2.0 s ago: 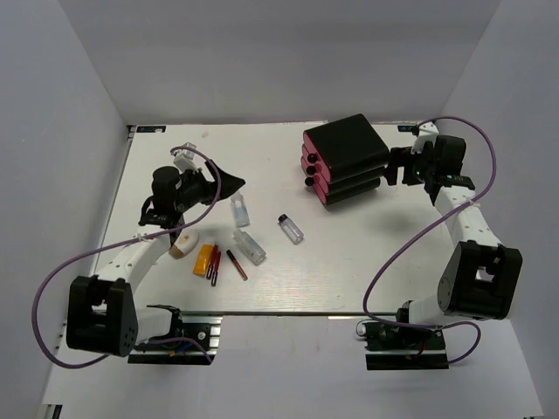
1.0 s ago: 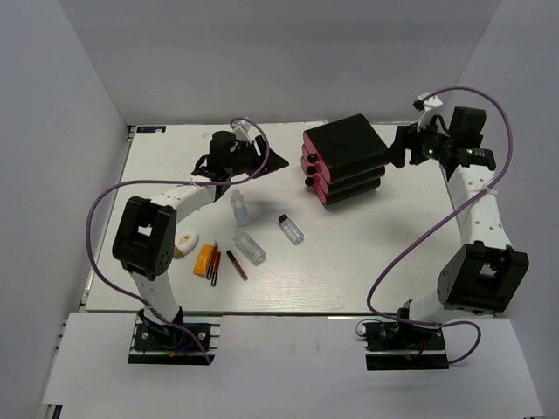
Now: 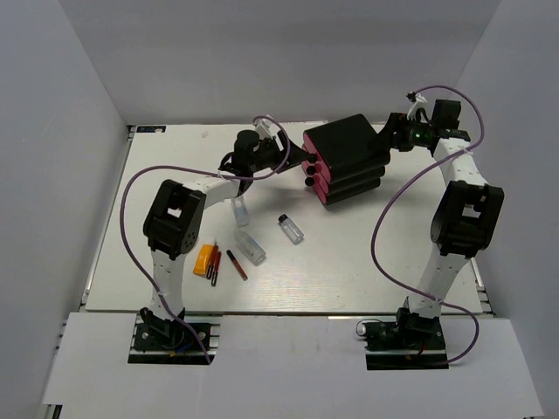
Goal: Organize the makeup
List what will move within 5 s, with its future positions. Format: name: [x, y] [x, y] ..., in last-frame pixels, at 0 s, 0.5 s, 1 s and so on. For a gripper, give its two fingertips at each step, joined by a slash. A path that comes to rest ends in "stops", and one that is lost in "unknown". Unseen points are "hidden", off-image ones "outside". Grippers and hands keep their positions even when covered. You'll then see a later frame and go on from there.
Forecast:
pink drawer with black knob: [337, 149] [337, 149] [337, 149] [337, 149] [331, 153] [322, 157] stops
robot's left gripper: [301, 162]/[311, 156] [308, 164]/[318, 158] [309, 161]/[317, 156] [312, 158]/[316, 155] [306, 162]/[310, 159] [298, 168]/[302, 165] [289, 171]/[299, 165] [278, 167]/[288, 161] [272, 170]/[282, 164] [238, 183]/[251, 176] [218, 213]/[228, 206]
robot's right gripper: [369, 143]/[383, 144] [368, 143]/[381, 143] [368, 143]/[380, 144] [368, 143]/[380, 144] [370, 143]/[380, 143] [372, 143]/[382, 143] [372, 143]/[386, 143] [372, 144]/[387, 143] [379, 149]/[396, 145] [373, 154]/[376, 150] [304, 227]/[307, 214]

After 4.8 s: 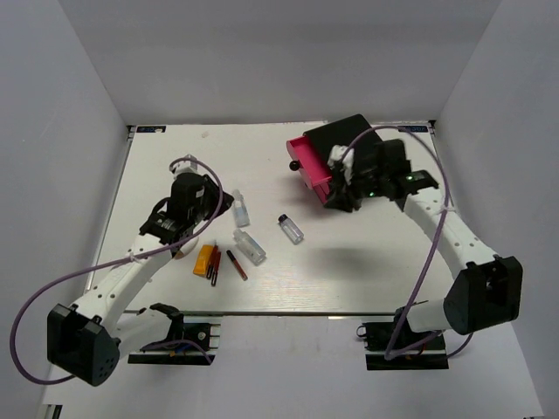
small clear bottle with black cap: [291, 229] hidden hidden hidden [284, 206] [283, 165] hidden hidden [305, 163] stops
robot's left gripper: [226, 200]/[231, 197] [212, 219]/[223, 211] [211, 225]/[225, 214] [212, 225]/[227, 213] [215, 228]/[230, 216] [218, 228]/[232, 216] [219, 229]/[234, 217] [223, 232]/[237, 220] [230, 244]/[242, 234] [238, 245]/[252, 235] [246, 248]/[255, 242]
robot's right gripper: [323, 205]/[325, 198] [292, 238]/[299, 222] [286, 231]/[297, 214] [289, 233]/[294, 225] [278, 216]/[282, 208] [289, 154]/[296, 146] [301, 155]/[310, 149] [302, 156]/[314, 147] [309, 146]/[312, 144] [312, 149]/[316, 146] [318, 152]/[322, 150]

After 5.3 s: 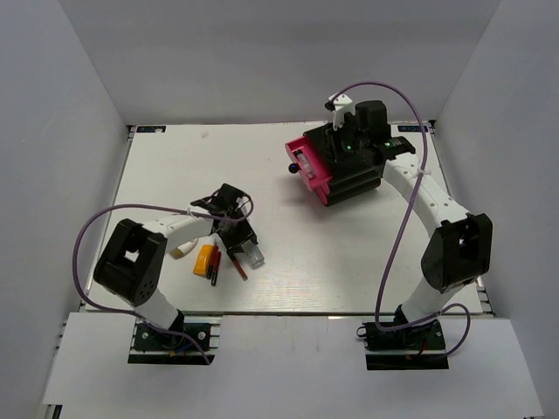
pink drawer with black knob: [321, 159] [321, 159] [321, 159] [321, 159] [321, 159] [315, 162] [309, 165] [302, 168] stops
small clear bottle with black cap: [305, 163] [305, 163] [305, 163] [305, 163] [305, 163] [298, 168] [292, 171] [285, 177] stops
large clear bottle: [250, 248] [262, 216] [297, 158] [306, 148] [309, 148] [310, 157] [305, 165] [296, 170] stops
clear bottle with blue label: [240, 209] hidden [240, 209] [240, 209] [240, 209] [240, 209] [240, 209] [240, 209] [240, 209] [240, 209] [260, 169]
robot's left gripper: [245, 250]/[256, 243] [256, 220]/[266, 214] [298, 151]/[305, 145] [305, 146]/[312, 140] [306, 146]/[314, 139] [305, 149]/[315, 139] [291, 129]/[303, 120] [250, 178]/[261, 170] [233, 211]/[251, 204] [232, 212]/[244, 209] [255, 171]/[266, 167]
robot's right gripper: [322, 151]/[326, 148] [326, 152]/[331, 149] [341, 147]/[347, 145] [349, 147]/[355, 144] [349, 146]/[356, 144] [350, 145]/[357, 143] stops

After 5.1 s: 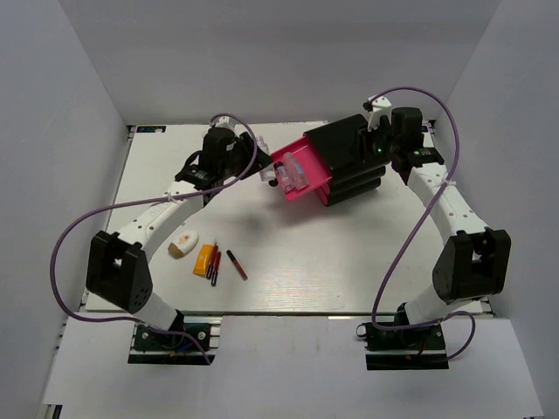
pink drawer with black knob: [301, 168] [301, 168] [301, 168] [301, 168] [301, 168] [301, 168] [301, 168] [301, 168] [304, 166] [310, 160] [327, 154]
small clear bottle with black cap: [284, 177] [284, 177] [284, 177] [284, 177] [284, 177] [284, 177] [284, 177] [284, 177] [287, 174] [293, 167] [313, 158]
large clear bottle: [295, 171] [295, 171] [295, 171] [295, 171] [295, 171] [295, 171] [295, 171] [295, 171] [298, 168] [305, 161] hidden
clear bottle with blue label: [265, 159] [294, 146] [306, 155] [307, 163] [307, 163] [307, 163] [307, 163] [307, 163] [310, 161] [317, 155] hidden
robot's left gripper: [261, 165]/[271, 160] [296, 151]/[303, 144] [299, 154]/[307, 143] [301, 143]/[303, 140] [248, 177]/[257, 165] [259, 190]/[266, 179] [262, 186]/[264, 183] [272, 194]/[274, 191] [277, 190]/[278, 187] [282, 181]/[283, 178] [294, 164]/[296, 161]
robot's right gripper: [350, 150]/[360, 147] [351, 155]/[360, 151] [352, 155]/[361, 151] [353, 155]/[362, 151] [361, 133]/[378, 129] [370, 133]/[382, 133] stops

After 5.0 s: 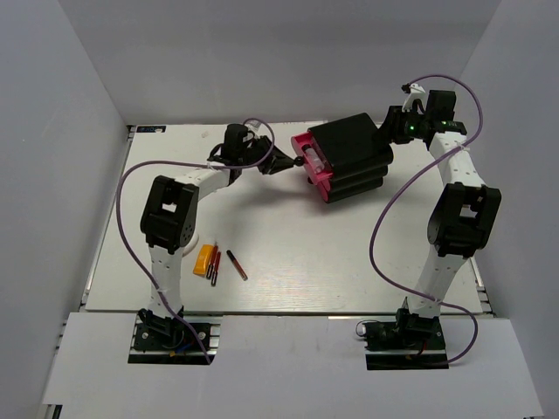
pink drawer with black knob: [326, 155] [334, 151] [338, 149] stops
robot's left gripper: [294, 165]/[295, 162] [305, 156]/[307, 154] [310, 155]/[312, 153] [314, 159]/[315, 157] [314, 159]/[315, 157] [309, 162]/[311, 160] [310, 148]/[312, 145] [313, 144]/[315, 141] [314, 142]/[314, 141] [309, 155]/[312, 147] [303, 159]/[303, 158]

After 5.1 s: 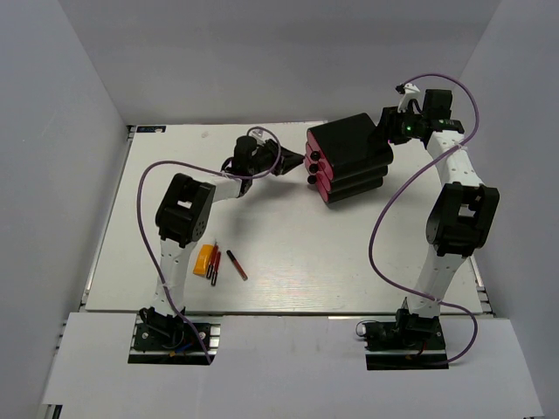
pink drawer with black knob: [339, 160] [339, 160] [339, 160] [339, 160] [339, 160] [333, 162] [324, 167] stops
robot's left gripper: [303, 160]/[304, 157] [305, 172]/[310, 164] [307, 172]/[312, 163] [311, 173]/[315, 164] [314, 171]/[317, 165] [307, 175]/[309, 169] [295, 179]/[298, 173] [284, 178]/[291, 163] [247, 165]/[259, 150] [214, 185]/[224, 181] [186, 216]/[196, 209]
robot's right gripper: [368, 139]/[380, 137] [368, 139]/[380, 137] [368, 139]/[380, 137] [368, 139]/[380, 137] [369, 139]/[380, 137] [369, 139]/[380, 137] [367, 139]/[380, 137] [363, 144]/[381, 141] [399, 142]/[421, 139] [356, 177]/[363, 168] [275, 235]/[278, 228]

